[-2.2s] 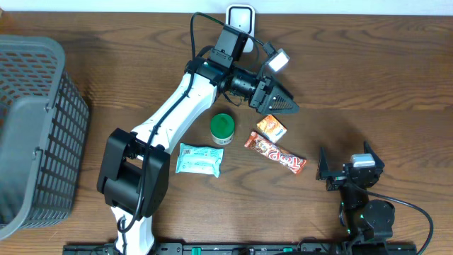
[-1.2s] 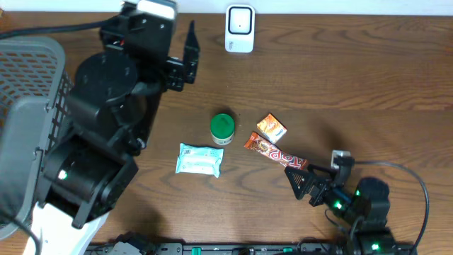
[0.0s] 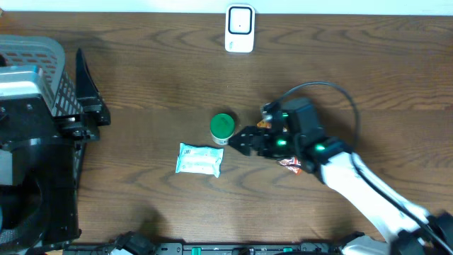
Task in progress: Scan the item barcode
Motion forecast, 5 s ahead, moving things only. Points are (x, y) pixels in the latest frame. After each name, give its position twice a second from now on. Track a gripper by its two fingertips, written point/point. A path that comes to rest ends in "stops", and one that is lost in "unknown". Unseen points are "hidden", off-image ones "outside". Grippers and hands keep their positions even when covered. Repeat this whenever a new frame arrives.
light blue wipes packet: (200, 160) (200, 160) (191, 161) (199, 165) (208, 170) (212, 175) (207, 177) (203, 180) (224, 138) (253, 85) (270, 23)
white jar with green lid: (222, 128) (222, 128) (213, 128) (209, 127) stops
robot's left gripper: (5, 60)/(79, 55) (5, 60)/(79, 55) (5, 60)/(79, 56) (5, 61)/(78, 56) (8, 61)/(81, 57) (11, 60)/(84, 57) (10, 61)/(83, 58) outside/(57, 75) outside/(47, 84) outside/(67, 78) outside/(68, 78)
robot's right gripper: (228, 142)/(251, 147) (207, 156)/(231, 165) (201, 160)/(208, 164) (210, 165)/(210, 165) (230, 157)/(232, 156) (213, 172)/(240, 176) (206, 176)/(225, 180) (213, 181)/(213, 181) (219, 178)/(219, 178) (268, 113)/(268, 113) (286, 14)/(286, 14)

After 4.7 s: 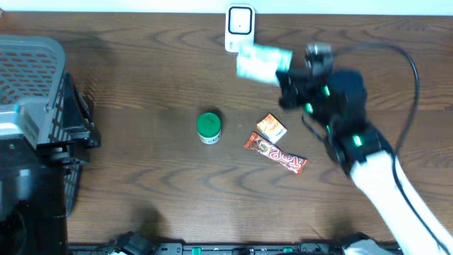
light blue wipes packet: (264, 64) hidden hidden hidden (247, 33) hidden hidden hidden hidden hidden hidden
robot's right gripper: (280, 65)/(280, 65) outside (262, 20)/(262, 20) (248, 34)/(248, 34) (242, 49)/(242, 49) (299, 35)/(311, 28) (242, 78)/(268, 58) (234, 74)/(258, 55) (262, 75)/(262, 75) (319, 81)/(319, 81) (452, 123)/(452, 123)

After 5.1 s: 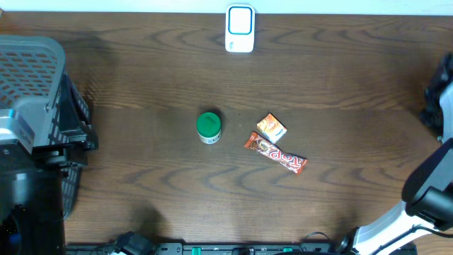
small orange packet: (272, 128) (272, 128) (272, 128) (272, 128) (272, 129) (273, 134) (280, 135) (274, 130) hidden hidden hidden
robot's left gripper: outside/(65, 80) outside/(65, 80) outside/(64, 80) outside/(64, 79) outside/(63, 80) outside/(63, 80) outside/(63, 80) outside/(63, 80) outside/(64, 81) outside/(66, 82) (4, 83)/(75, 77)
robot's right gripper: outside (409, 103)/(441, 126) (278, 92)/(303, 116) (265, 111)/(291, 130) (264, 123)/(284, 135) (266, 134)/(284, 143) (273, 135)/(290, 143) (264, 122)/(280, 130) (249, 30)/(267, 36) outside/(253, 1) (235, 12)/(254, 16)

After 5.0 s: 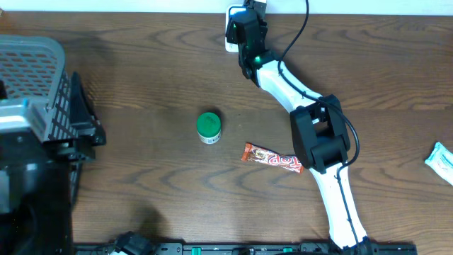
white jar with green lid: (209, 127) (209, 127) (209, 127) (209, 127) (209, 127) (209, 127) (209, 127) (218, 136) (227, 126) (234, 114) (241, 102)
small orange packet: hidden hidden (413, 101) hidden (420, 141) stops
robot's left gripper: (4, 83)/(75, 77) (10, 78)/(80, 73) (3, 77)/(74, 71) (1, 77)/(73, 71) (1, 77)/(73, 71) outside/(59, 80) outside/(34, 101) outside/(34, 102) outside/(35, 103) outside/(45, 100) outside/(44, 99)
robot's right gripper: (235, 12)/(254, 16) (293, 34)/(313, 34) (421, 99)/(434, 106) (426, 111)/outside (286, 60)/(322, 74) (191, 119)/(225, 113) (196, 130)/(227, 122) (207, 140)/(227, 134) (212, 134)/(233, 135) (230, 102)/(247, 112) (226, 98)/(243, 109)

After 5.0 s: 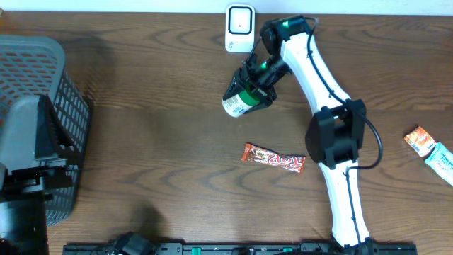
white jar with green lid: (241, 102) hidden hidden hidden hidden hidden (415, 88) hidden hidden hidden hidden
robot's right gripper: (226, 98)/(243, 109) (249, 11)/(274, 14) outside outside (237, 23)/(257, 20) (334, 43)/(360, 42) (410, 90)/(433, 100) (417, 93)/(436, 106) (416, 89)/(437, 107) (388, 78)/(414, 98) (278, 102)/(312, 101)

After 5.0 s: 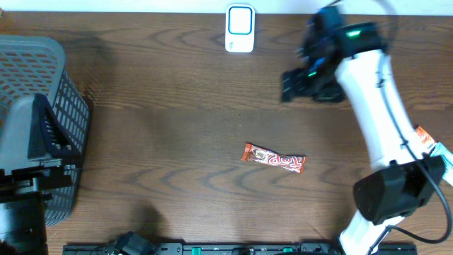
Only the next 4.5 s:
red candy bar: (273, 158) (273, 158) hidden hidden (217, 142) (189, 154) (189, 154) (188, 155) (187, 155) (198, 149)
robot's right gripper: (278, 102)/(312, 101) (241, 158)/(270, 139) (255, 168)/(276, 150) (269, 160)/(269, 160) (217, 138)/(217, 138) (221, 143)/(226, 120) (213, 134)/(229, 124) (208, 142)/(228, 132) (201, 162)/(213, 156) (209, 156)/(209, 156)

